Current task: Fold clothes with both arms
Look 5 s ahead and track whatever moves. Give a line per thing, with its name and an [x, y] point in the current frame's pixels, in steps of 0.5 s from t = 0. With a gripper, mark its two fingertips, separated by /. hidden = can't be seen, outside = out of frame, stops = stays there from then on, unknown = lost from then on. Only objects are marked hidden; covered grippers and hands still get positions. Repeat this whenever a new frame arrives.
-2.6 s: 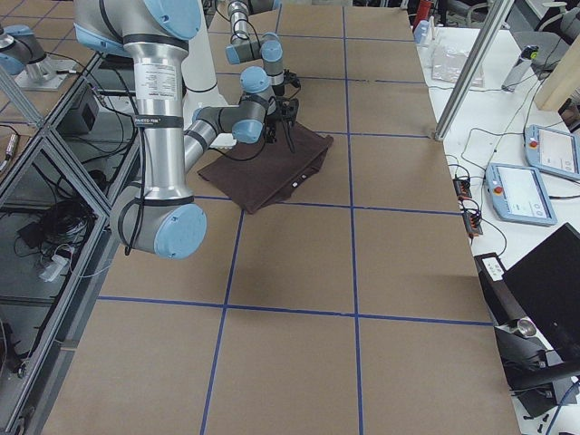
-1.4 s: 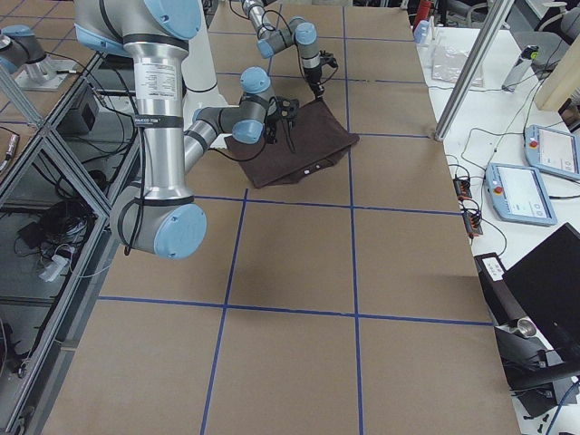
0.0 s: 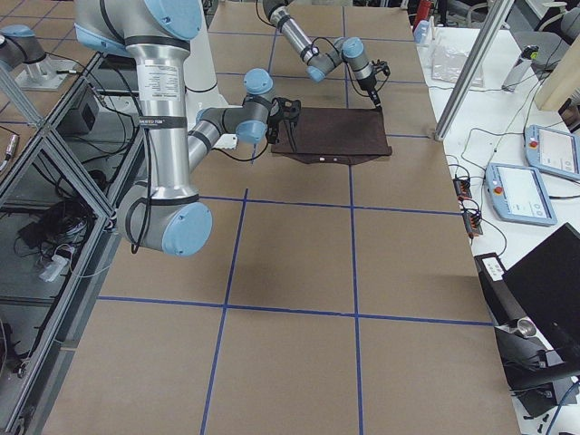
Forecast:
robot's left gripper: [378, 107]/[379, 109] [382, 94]/[386, 103] [369, 82]/[372, 91] [359, 69]/[362, 78] [355, 69]/[359, 78] stops
robot's right gripper: [282, 120]/[277, 141] [288, 126]/[284, 146] [295, 130]/[295, 147] [286, 130]/[287, 145] [280, 138]/[282, 151] [277, 141]/[278, 154] [275, 144]/[276, 156] [275, 147]/[276, 159] [280, 151]/[280, 163] [278, 154]/[279, 166] [288, 137]/[289, 151]

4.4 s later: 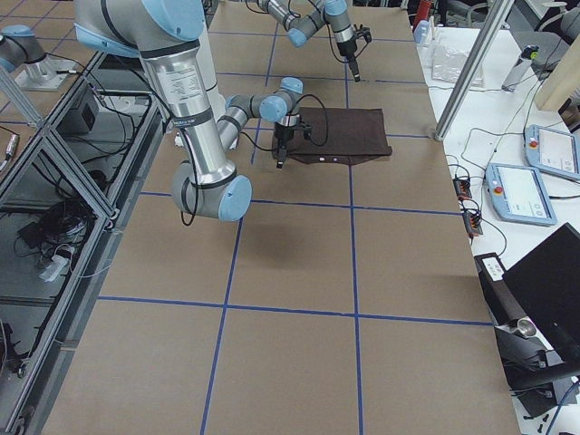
robot's left gripper: [354, 73]/[357, 82] [354, 73]/[357, 82] [354, 73]/[357, 82] [354, 73]/[357, 82] [354, 73]/[357, 82] [354, 73]/[357, 82] [354, 73]/[357, 82] [354, 73]/[357, 82] [325, 83]/[331, 89] [286, 100]/[294, 105] [274, 105]/[282, 112]
robot's right gripper: [278, 155]/[279, 167] [284, 141]/[285, 155] [294, 132]/[296, 146] [289, 141]/[290, 154] [286, 146]/[287, 158] [287, 151]/[288, 163] [288, 163]/[289, 174] [298, 155]/[299, 168] [305, 126]/[307, 141] [305, 119]/[306, 135] [305, 118]/[306, 134]

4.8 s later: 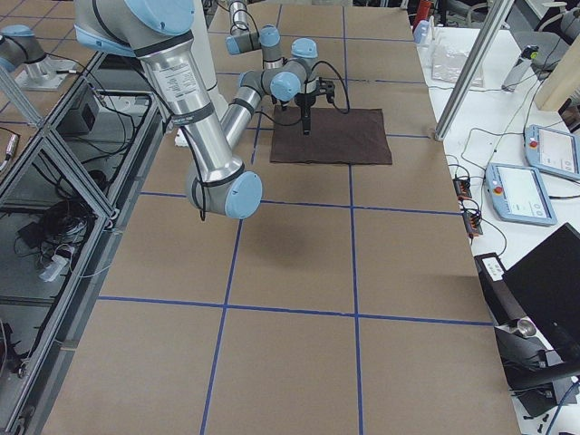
robot's right gripper: [304, 118]/[306, 134] [305, 118]/[307, 134] [305, 118]/[307, 134] [306, 118]/[307, 134] [306, 119]/[307, 135] [298, 121]/[293, 137] [285, 137]/[274, 151] [283, 144]/[272, 156] [282, 146]/[270, 158] stops

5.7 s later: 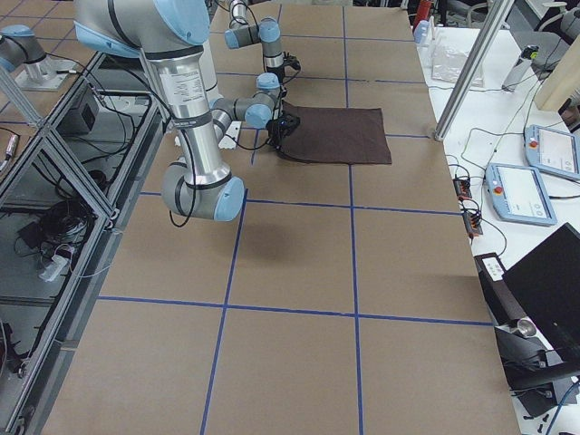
dark brown shirt: [332, 135] [326, 133] [322, 132] [319, 130] [322, 129] [333, 129] stops
robot's left gripper: [281, 104]/[281, 104] [280, 103]/[281, 103] [265, 97]/[266, 97] [261, 92]/[261, 92] [292, 86]/[292, 86] [345, 91]/[345, 92] [360, 87]/[365, 91] [363, 73]/[368, 80] [364, 24]/[364, 35] outside outside
robot's right gripper: [279, 150]/[279, 150] [278, 146]/[278, 147] [263, 136]/[262, 137] [268, 132]/[268, 133] [302, 129]/[301, 130] [347, 135]/[347, 136] [371, 134]/[366, 147] [380, 136]/[375, 154] [382, 176]/[384, 196] [353, 228]/[360, 254] [329, 249]/[339, 277]

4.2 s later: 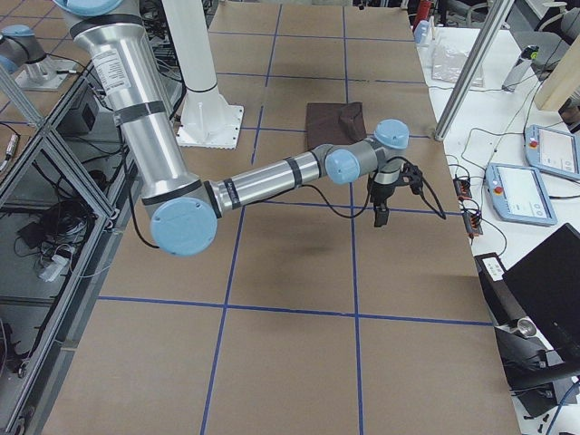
robot's left gripper: outside/[361, 11] outside outside outside/[325, 0] stops
robot's right gripper: [373, 201]/[377, 224] [335, 243]/[343, 271] [330, 249]/[340, 278] [320, 263]/[325, 296] [302, 277]/[303, 311] [302, 285]/[301, 318] [303, 284]/[302, 318] [309, 281]/[309, 315] [319, 284]/[319, 317] stops

